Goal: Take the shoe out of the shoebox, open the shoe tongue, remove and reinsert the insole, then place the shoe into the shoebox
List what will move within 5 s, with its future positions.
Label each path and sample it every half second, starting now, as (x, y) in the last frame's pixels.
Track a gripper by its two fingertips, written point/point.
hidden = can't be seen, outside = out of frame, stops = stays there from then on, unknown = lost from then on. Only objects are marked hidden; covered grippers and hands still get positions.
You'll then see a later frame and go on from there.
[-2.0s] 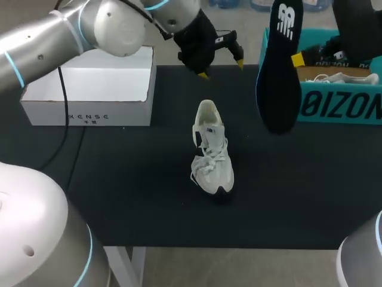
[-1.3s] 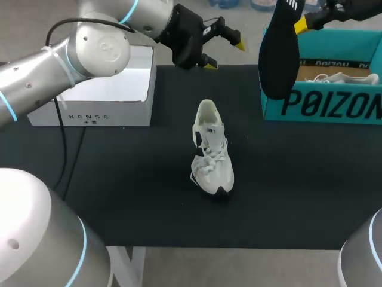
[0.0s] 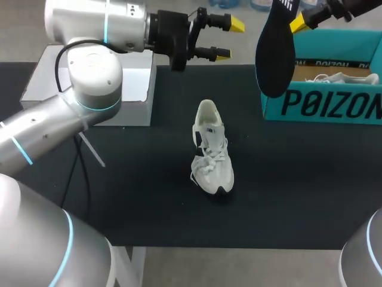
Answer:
black and blue insole: (276, 43) (264, 42) (260, 42) (258, 40) (256, 38) (254, 36) (250, 32) (249, 27) (249, 19) (246, 18) (242, 27)
left gripper: (245, 29)/(231, 57) (260, 31)/(244, 56) (261, 39)/(249, 57) (258, 39)/(249, 54) (255, 40)/(248, 51) (252, 40)/(247, 48) (249, 33)/(245, 40) (246, 26)/(244, 34) (240, 15)/(244, 22) (242, 11)/(244, 14) (237, 16)/(239, 12)
right gripper: (291, 28)/(291, 32) (276, 25)/(277, 29) (269, 27)/(271, 32) (277, 21)/(279, 32) (284, 14)/(286, 32) (291, 7)/(294, 33) (298, 11)/(302, 36) (300, 14)/(305, 38) stops

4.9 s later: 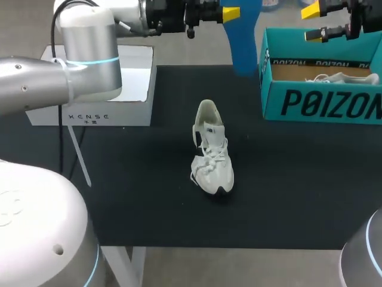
black and blue insole: (242, 25) (238, 33) (240, 36) (245, 39) (249, 42) (258, 53) (267, 56) (272, 58) stops
left gripper: (238, 15)/(240, 12) (235, 18)/(236, 14) (235, 20)/(236, 16) (239, 23)/(240, 19) (242, 28)/(244, 24) (252, 40)/(254, 35) (261, 43)/(264, 39) (267, 45)/(270, 40) stops
right gripper: (301, 15)/(305, 40) (301, 15)/(305, 40) (301, 15)/(305, 40) (301, 15)/(305, 40) (301, 14)/(307, 38) (300, 11)/(317, 28) (293, 10)/(319, 20) (275, 19)/(311, 23) (268, 27)/(312, 29) (265, 27)/(308, 29) (264, 28)/(307, 30)

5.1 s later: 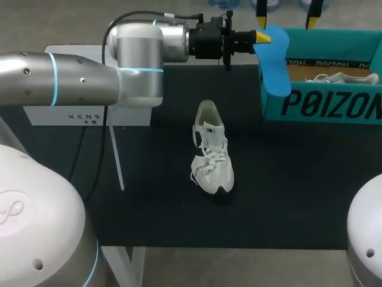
black and blue insole: (273, 59) (275, 59) (276, 60) (270, 59) (267, 60) (265, 58) (263, 57) (262, 57) stops
left gripper: (268, 45)/(271, 40) (269, 45)/(272, 41) (271, 46)/(274, 41) (265, 45)/(268, 40) (261, 45)/(263, 41) (259, 44)/(262, 39) stops
right gripper: (264, 29)/(307, 30) (263, 28)/(307, 29) (263, 28)/(307, 29) (284, 27)/(323, 38) (297, 26)/(327, 48) (307, 20)/(322, 51) (310, 23)/(310, 57) (308, 31)/(298, 63) (308, 28)/(299, 59) stops

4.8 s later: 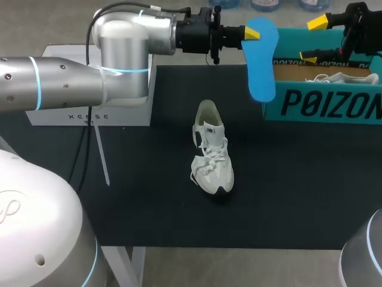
black and blue insole: (261, 57) (260, 58) (267, 56) (266, 50) (265, 44) (267, 38) (267, 31) (272, 27) (273, 34) stops
left gripper: (257, 41)/(260, 36) (258, 42)/(261, 38) (267, 44)/(271, 40) (265, 42)/(269, 39) (263, 41)/(267, 38) (264, 39)/(269, 37) (263, 27)/(266, 32) (269, 20)/(270, 30) (271, 32)/(268, 42) (272, 39)/(265, 47) (272, 39)/(266, 47)

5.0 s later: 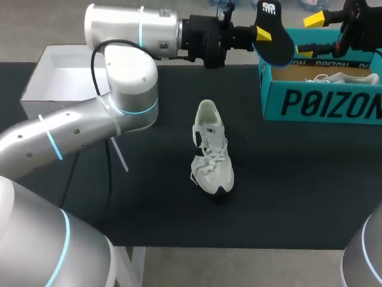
black and blue insole: (274, 35) (278, 30) (281, 28) (281, 29) (281, 29) (279, 27) (273, 24) (266, 21) (259, 22) (252, 25) (246, 32)
left gripper: (272, 39)/(266, 47) (277, 33)/(271, 41) (281, 32)/(275, 40) (281, 30)/(274, 42) (270, 25)/(259, 56) (236, 33)/(221, 72) (196, 43)/(180, 80) (168, 43)/(154, 82) (147, 57)/(133, 92) (135, 66)/(120, 99) (135, 66)/(120, 99)
right gripper: (304, 23)/(297, 51) (292, 28)/(290, 48) (287, 30)/(286, 45) (284, 34)/(284, 41) (284, 35)/(284, 41) (281, 34)/(281, 39) (275, 30)/(276, 36) (268, 24)/(269, 30) (261, 26)/(262, 31) (254, 31)/(255, 36) (248, 40)/(248, 45)

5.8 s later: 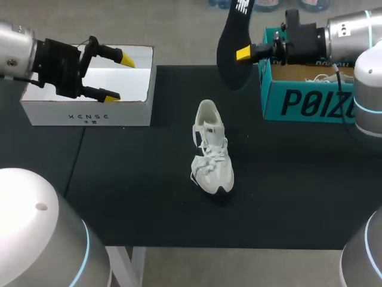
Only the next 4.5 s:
black and blue insole: (236, 42) (227, 50) (218, 57) (211, 65) (209, 72) (209, 80) (209, 90) (209, 100) stops
right gripper: (236, 56)/(238, 60) (227, 65)/(228, 69) (218, 74)/(219, 78) (211, 82)/(213, 86) (211, 88)/(213, 92) (211, 95)/(213, 99) (211, 106)/(213, 110) (210, 117)/(213, 120) (210, 114)/(212, 117) (209, 112)/(211, 115)

